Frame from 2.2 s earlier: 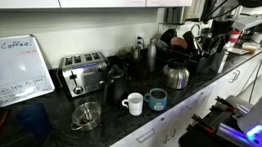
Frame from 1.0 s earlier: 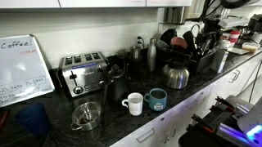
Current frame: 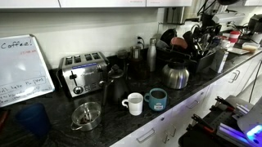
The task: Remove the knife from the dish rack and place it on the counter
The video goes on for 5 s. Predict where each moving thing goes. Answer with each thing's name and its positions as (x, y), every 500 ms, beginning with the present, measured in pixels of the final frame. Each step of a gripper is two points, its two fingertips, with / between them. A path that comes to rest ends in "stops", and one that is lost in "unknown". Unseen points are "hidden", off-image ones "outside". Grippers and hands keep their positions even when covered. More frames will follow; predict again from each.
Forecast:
gripper: (208, 42)/(196, 44) (207, 44)/(193, 46) (205, 43)/(190, 43) (204, 43)/(190, 43) (204, 43)/(190, 43) (203, 45)/(189, 44) (199, 43)/(186, 42) (203, 42)/(189, 42) (202, 44)/(189, 45) stops

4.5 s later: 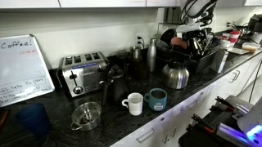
gripper: (202, 44)/(189, 45) (201, 44)/(188, 45) (201, 43)/(188, 44) (202, 44)/(189, 45) (201, 44)/(188, 45) (200, 43)/(188, 44) (199, 44)/(188, 44) (198, 45)/(191, 45) (197, 45)/(195, 45) (198, 45)/(198, 45) (199, 44)/(198, 44)

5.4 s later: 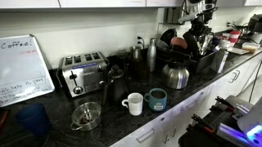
long metal knife: (200, 49) (199, 44) (200, 36) (199, 31) (196, 30) (193, 30) (187, 32) (183, 39) (178, 47) (169, 53) (155, 61)
gripper: (199, 41)/(198, 41) (200, 38)/(199, 38) (202, 30)/(202, 30) (201, 21)/(201, 21) (204, 13)/(203, 13) (204, 11)/(204, 10) (195, 21)/(195, 21) (191, 28)/(191, 28) (188, 39)/(188, 39) (176, 45)/(175, 44) (162, 56)/(162, 56)

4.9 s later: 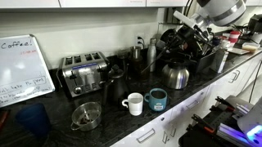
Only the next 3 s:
long metal knife: (155, 60) (152, 70) (151, 79) (151, 81) (152, 84) (153, 86) (153, 89)
gripper: (163, 55)/(163, 54) (159, 66)/(159, 66) (159, 74)/(159, 73) (162, 78)/(162, 78) (163, 83)/(163, 83) (164, 84)/(163, 83) (164, 84)/(163, 78)

